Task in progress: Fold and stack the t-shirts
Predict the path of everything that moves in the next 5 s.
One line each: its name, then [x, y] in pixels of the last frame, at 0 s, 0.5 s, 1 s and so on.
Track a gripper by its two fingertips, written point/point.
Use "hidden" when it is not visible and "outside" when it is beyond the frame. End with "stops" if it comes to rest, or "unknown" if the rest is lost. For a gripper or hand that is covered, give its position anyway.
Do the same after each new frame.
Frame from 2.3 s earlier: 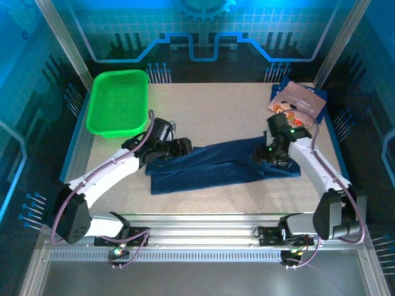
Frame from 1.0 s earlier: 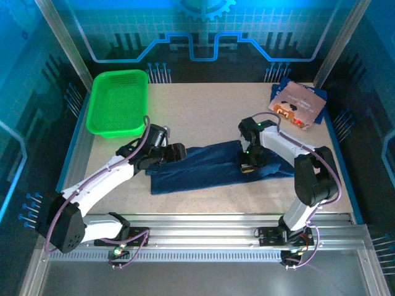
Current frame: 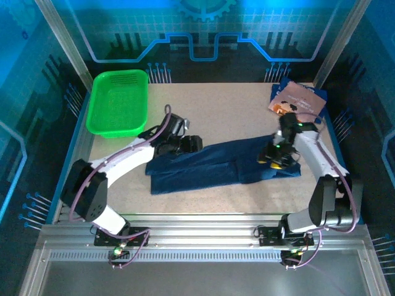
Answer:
robot's left gripper: [187, 148]/[200, 146] [226, 137]/[238, 137] [234, 138]/[246, 137] [229, 145]/[241, 144] [223, 127]/[236, 125] [182, 172]/[196, 169] [165, 186]/[178, 180] [156, 190]/[170, 185] [156, 190]/[170, 185] [157, 189]/[171, 184] [172, 171]/[187, 167]
robot's right gripper: [260, 162]/[270, 166] [271, 170]/[278, 176] [277, 168]/[278, 168] [277, 172]/[281, 176] [282, 142]/[292, 150] [274, 141]/[282, 146] [277, 142]/[278, 143] [282, 134]/[282, 135] [285, 134]/[285, 134] [285, 135]/[286, 136] [282, 128]/[292, 133]

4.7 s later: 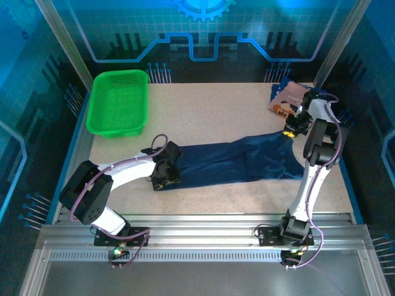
navy blue t-shirt with white cartoon print: [229, 161] [229, 161] [225, 154] [221, 146] [218, 140] [216, 139] [215, 139] [215, 139] [215, 140] [215, 145] [215, 150]
robot's left gripper: [162, 185]/[176, 181] [171, 151]/[187, 146] [176, 141]/[179, 140] [170, 159]/[171, 159] [179, 172]/[180, 171] [197, 182]/[200, 181] [179, 172]/[190, 167] [182, 189]/[193, 184] [184, 192]/[193, 187] [189, 190]/[189, 190] [189, 202]/[189, 202]
robot's right gripper: [285, 134]/[287, 135] [284, 116]/[299, 124] [266, 152]/[270, 154] [257, 136]/[261, 137] [234, 107]/[239, 111] [214, 89]/[218, 97] [221, 97]/[232, 107] [228, 182]/[241, 191] [224, 189]/[236, 196] [227, 195]/[228, 196] [236, 204]/[236, 205]

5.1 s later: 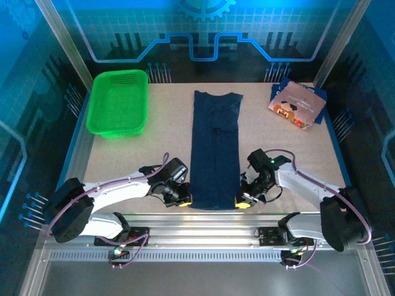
navy blue t-shirt with white cartoon print: [215, 151] [216, 141] [216, 131] [216, 129] [216, 128] [216, 128] [216, 128] [216, 127] [215, 138] [220, 155] [220, 143]
robot's left gripper: [189, 203]/[189, 203] [198, 170]/[198, 170] [196, 133]/[196, 133] [197, 126]/[197, 126] [195, 103]/[202, 96] [180, 126]/[190, 118] [188, 164]/[198, 156] [198, 155]/[200, 152] [195, 168]/[196, 168] [196, 173]/[196, 173] [203, 128]/[203, 128]
robot's right gripper: [237, 206]/[237, 206] [235, 177]/[235, 177] [235, 136]/[235, 137] [235, 130]/[235, 130] [234, 89]/[240, 99] [239, 130]/[247, 140] [229, 159]/[237, 168] [232, 155]/[235, 158] [238, 168]/[239, 169] [240, 177]/[241, 178] [243, 138]/[244, 138]

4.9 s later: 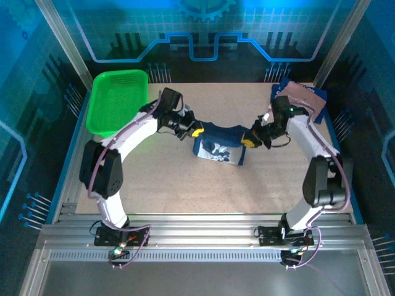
navy blue t-shirt with white cartoon print: [220, 144] [221, 142] [221, 140] [224, 136] [239, 120] [254, 104] [271, 91] [291, 93] [296, 101] [299, 104] [299, 104]
robot's left gripper: [202, 132]/[202, 132] [207, 123]/[208, 121] [177, 94]/[187, 78] [163, 137]/[177, 125] [147, 141]/[163, 131] [146, 152]/[163, 142] [149, 153]/[165, 143] [149, 154]/[165, 144] [150, 157]/[166, 146] [147, 151]/[164, 141] [119, 154]/[140, 146]
robot's right gripper: [242, 142]/[243, 143] [245, 131]/[247, 134] [257, 105]/[270, 113] [235, 144]/[249, 151] [237, 141]/[245, 143] [243, 114]/[244, 114] [276, 76]/[277, 76] [301, 78]/[302, 78] [310, 103]/[322, 110] [311, 117]/[331, 131] [271, 145]/[291, 151]

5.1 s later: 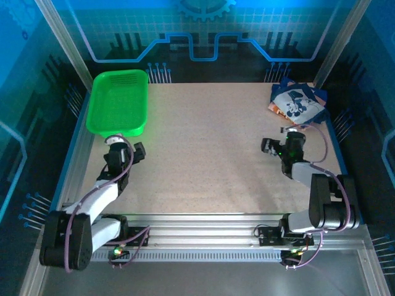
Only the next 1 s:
robot's left gripper: [116, 152]/[137, 145] [124, 144]/[144, 142] [123, 140]/[144, 137]
robot's right gripper: [266, 141]/[287, 144] [258, 138]/[279, 137] [261, 136]/[282, 137]

